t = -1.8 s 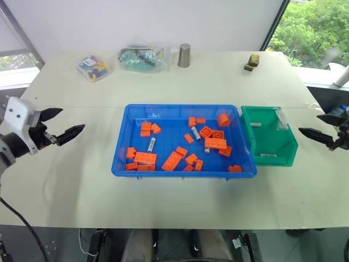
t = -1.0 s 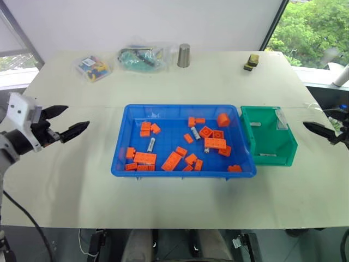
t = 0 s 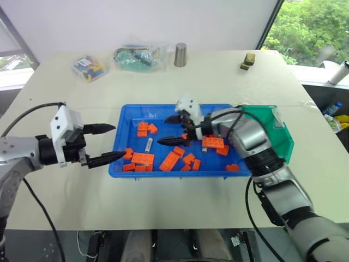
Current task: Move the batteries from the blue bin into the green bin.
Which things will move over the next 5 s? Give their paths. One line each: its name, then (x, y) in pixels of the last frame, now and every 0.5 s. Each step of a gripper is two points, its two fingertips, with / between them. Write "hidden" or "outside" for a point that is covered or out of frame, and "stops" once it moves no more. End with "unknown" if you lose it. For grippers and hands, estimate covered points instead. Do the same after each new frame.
white battery: (149, 145) (148, 145) (147, 142) (148, 144) (150, 144) (152, 144) (151, 147) (152, 147) (157, 147) (156, 147) (190, 132)
left gripper: (116, 128)/(127, 152) (114, 128)/(125, 153) (115, 128)/(126, 154) (116, 129)/(127, 154) (117, 130)/(127, 155) (119, 131)/(128, 157) (120, 130)/(129, 156) (121, 129)/(129, 155) (121, 128)/(129, 154) (123, 129)/(131, 155) (127, 129)/(135, 155)
right gripper: (164, 121)/(157, 141) (152, 135)/(145, 155) (151, 131)/(142, 149) (150, 135)/(144, 147) (153, 136)/(147, 145) (153, 131)/(147, 146) (150, 130)/(145, 146) (151, 134)/(146, 148) (157, 133)/(151, 152) (157, 136)/(152, 157) (190, 123)/(183, 139)

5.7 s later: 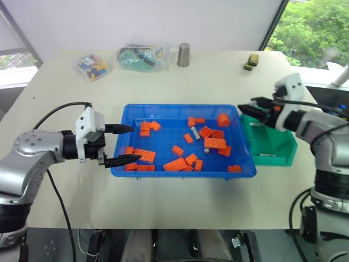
white battery: (250, 105) (258, 136) hidden hidden hidden hidden hidden (257, 134) (267, 146) (269, 147) (272, 148)
white battery: (195, 133) (191, 132) (195, 133) (195, 133) (195, 132) (195, 133) (191, 126) (271, 124) (256, 127) hidden hidden
left gripper: (135, 129)/(142, 156) (140, 126)/(147, 153) (139, 126)/(146, 152) (136, 127)/(144, 154) (136, 125)/(144, 152) (135, 124)/(145, 151) (137, 123)/(146, 151) (151, 127)/(157, 154) (149, 124)/(156, 152) stops
right gripper: (250, 99)/(238, 106) (272, 111)/(252, 120) (201, 114)/(190, 133) (198, 124)/(191, 136) (195, 127)/(189, 135) (194, 128)/(191, 137) (195, 123)/(191, 129) (275, 125)/(270, 129) (253, 99)/(240, 117) (214, 134)/(213, 153) (210, 134)/(205, 149)

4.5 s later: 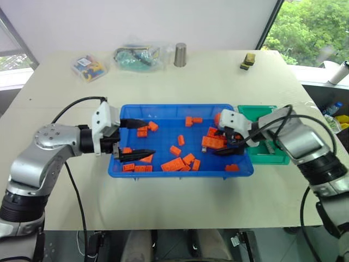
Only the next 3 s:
white battery: (204, 146) (206, 147) (199, 146) (194, 145) (190, 141) (190, 145) (233, 104)
large orange brick: (213, 142) (211, 141) (187, 134) (147, 144) (143, 145) (145, 145) (148, 144)
right gripper: (214, 134)/(213, 153) (210, 134)/(205, 149) (189, 126)/(184, 138) (156, 134)/(150, 145) (189, 133)/(182, 151) (191, 137)/(186, 152) (237, 98)/(225, 111)

